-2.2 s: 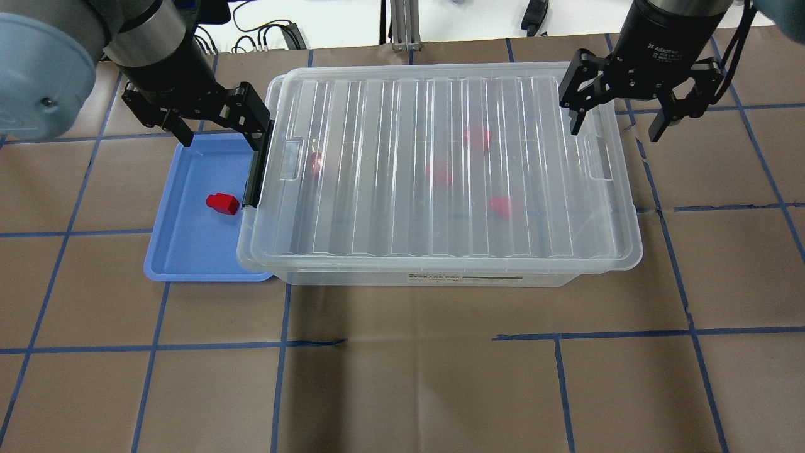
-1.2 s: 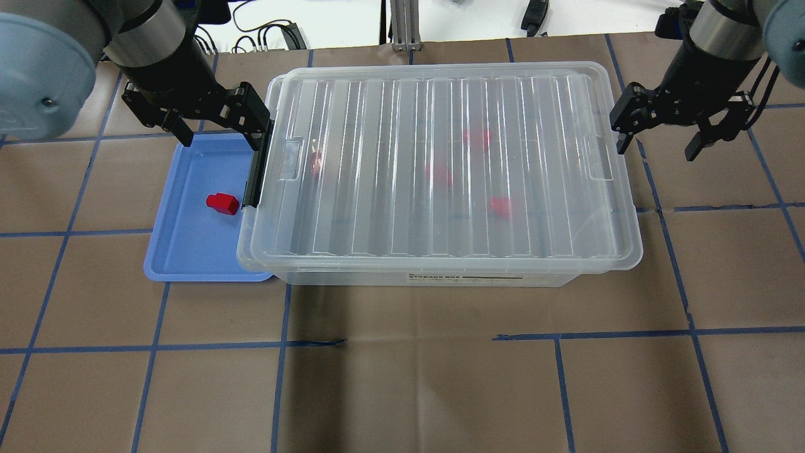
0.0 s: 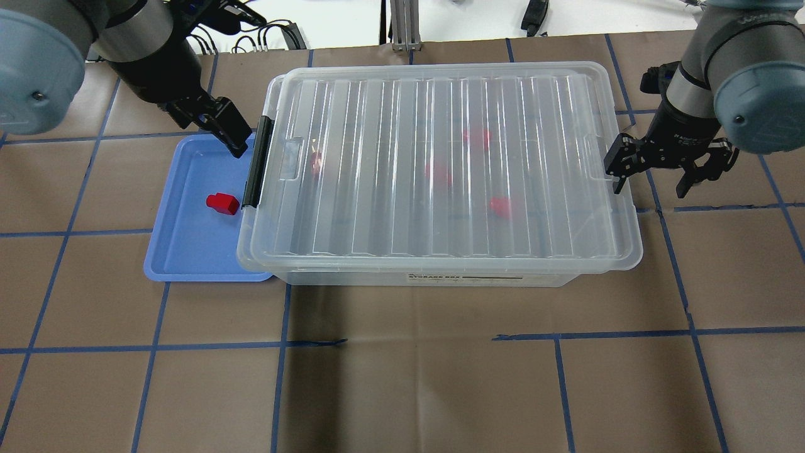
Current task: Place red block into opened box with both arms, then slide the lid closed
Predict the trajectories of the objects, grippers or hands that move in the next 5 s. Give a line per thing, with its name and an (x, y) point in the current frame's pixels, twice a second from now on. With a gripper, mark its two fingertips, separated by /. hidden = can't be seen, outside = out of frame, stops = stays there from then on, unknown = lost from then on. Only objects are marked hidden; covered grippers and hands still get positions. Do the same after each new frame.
clear plastic lid: (444, 164) (465, 163) (485, 162) (506, 161) (540, 163) (562, 163) (576, 162) stops
red block: (223, 203) (223, 203) (223, 203) (223, 203) (223, 203) (223, 203) (223, 203) (223, 203) (212, 187) (233, 173) (261, 160)
robot's left gripper: (191, 125)/(239, 152) (172, 112)/(190, 160) (159, 116)/(147, 168) (162, 135)/(143, 183) (184, 154)/(163, 195) (208, 173)/(190, 210) (222, 182)/(206, 217) (228, 192)/(217, 216) (218, 183)/(212, 197) (195, 159)/(188, 174) (236, 144)/(231, 161)
robot's right gripper: (618, 190)/(676, 194) (624, 182)/(681, 182) (656, 182)/(712, 178) (681, 184)/(739, 178) (718, 188)/(778, 181) (753, 190)/outside (780, 189)/outside (804, 169)/outside (752, 123)/outside (628, 90)/(702, 96) (582, 97)/(655, 105)

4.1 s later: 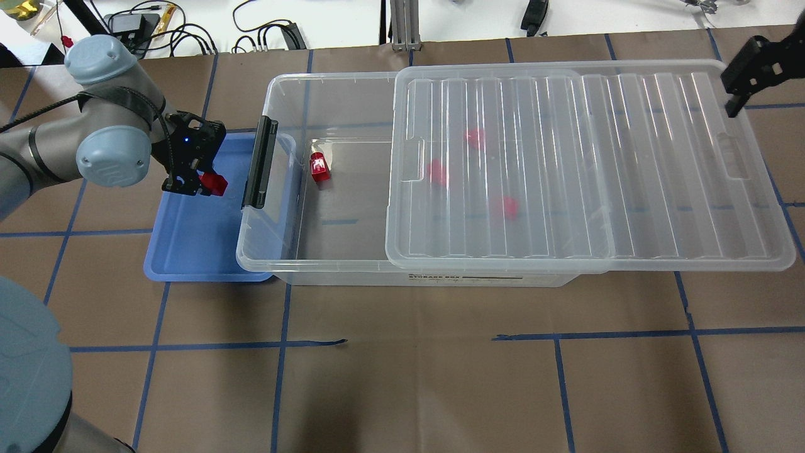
red block: (210, 184) (238, 171) (265, 158) (318, 166) (335, 188) (338, 201) (339, 208) stops
robot's left gripper: (214, 179)/(208, 193) (195, 155)/(188, 171) (248, 145)/(244, 162) (317, 160)/(315, 176) (335, 185)/(334, 200) (338, 199)/(337, 213) (339, 201)/(338, 216) (335, 169)/(332, 207) (318, 132)/(319, 175) (289, 112)/(310, 157) (248, 109)/(296, 139)
robot's right gripper: (733, 114)/outside (614, 91)/(688, 98) (581, 97)/(654, 106) (579, 100)/(652, 108) (579, 103)/(651, 111) (579, 106)/(651, 114) (580, 105)/(652, 113) (584, 105)/(656, 113) (674, 98)/(749, 104) (786, 122)/outside outside

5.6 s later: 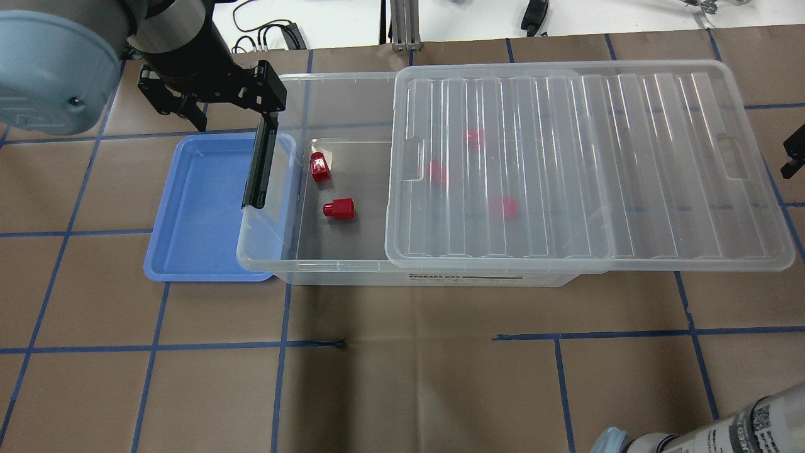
clear plastic lid: (577, 162) (561, 164) (539, 164) (505, 163) (476, 162) (460, 163) (453, 164) stops
robot's left gripper: (208, 126)/(273, 125) (206, 137)/(271, 128) (210, 133)/(275, 122) (210, 135)/(274, 125) (212, 136)/(276, 128) (210, 138)/(274, 132) (197, 140)/(262, 132) (193, 143)/(258, 135) stops
robot's right gripper: (788, 175)/outside (749, 183)/(804, 194) (726, 185)/(780, 196) (692, 178)/(746, 187) (661, 173)/(716, 182) (644, 174)/(699, 183) (637, 178)/(692, 188) (643, 158)/(698, 167) (618, 120)/(683, 123) (567, 118)/(636, 121) (562, 117)/(632, 120)

